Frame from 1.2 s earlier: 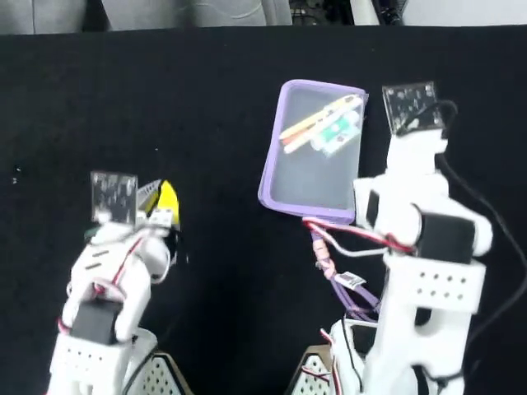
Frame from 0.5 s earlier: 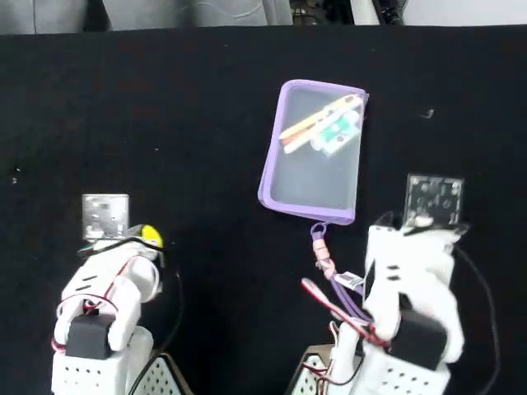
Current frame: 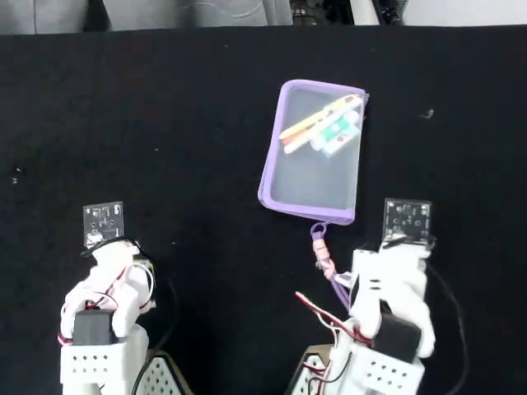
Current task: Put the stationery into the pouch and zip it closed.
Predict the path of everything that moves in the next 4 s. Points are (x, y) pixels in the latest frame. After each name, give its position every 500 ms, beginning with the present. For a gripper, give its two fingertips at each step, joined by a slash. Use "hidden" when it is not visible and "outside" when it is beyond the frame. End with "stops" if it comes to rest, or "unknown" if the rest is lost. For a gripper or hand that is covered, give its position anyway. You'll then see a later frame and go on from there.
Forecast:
right gripper: (389, 252)/(394, 253) (383, 257)/(388, 258) (379, 260)/(385, 261) stops

